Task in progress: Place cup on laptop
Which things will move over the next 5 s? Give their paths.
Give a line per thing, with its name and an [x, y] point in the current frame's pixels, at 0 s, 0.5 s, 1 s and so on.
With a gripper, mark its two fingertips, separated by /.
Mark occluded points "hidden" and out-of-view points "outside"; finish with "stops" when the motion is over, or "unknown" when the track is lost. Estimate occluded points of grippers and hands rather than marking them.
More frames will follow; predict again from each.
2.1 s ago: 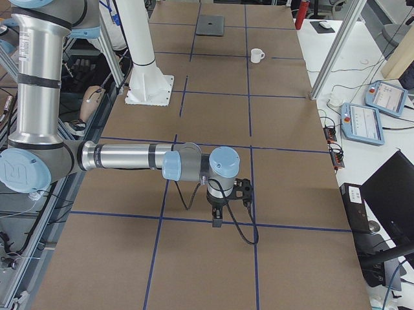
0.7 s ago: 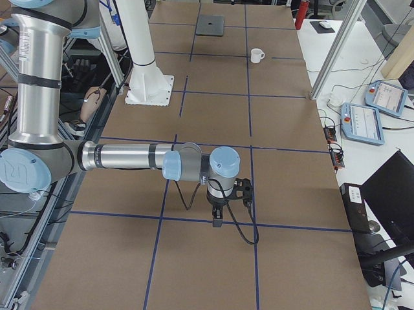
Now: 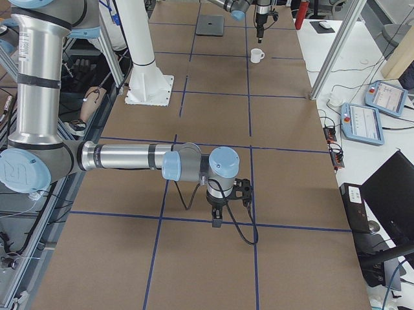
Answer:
white cup: [257, 56] [257, 56] [257, 56] [256, 55] [256, 55] [245, 44] [231, 30] [220, 19] [216, 18] [212, 17] [210, 16]
robot's left gripper: [257, 39]/[258, 44] [263, 48]/[265, 54] [260, 52]/[262, 57] [260, 55]/[261, 58] [261, 53]/[262, 54] [253, 41]/[253, 42] [235, 30]/[234, 30] [223, 17]/[223, 18] [217, 15]/[217, 16] stops

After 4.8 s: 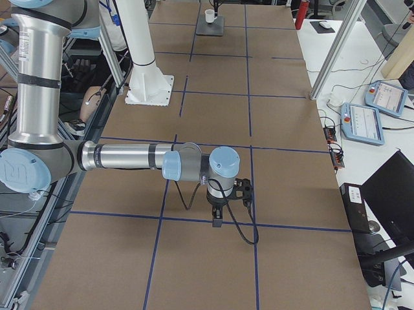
robot's left gripper: [215, 17]/[215, 18] [216, 17]/[216, 18] [216, 18]/[216, 19] [217, 18]/[217, 19] [218, 19]/[218, 20] [218, 17]/[218, 21] [222, 6]/[222, 11] outside stops

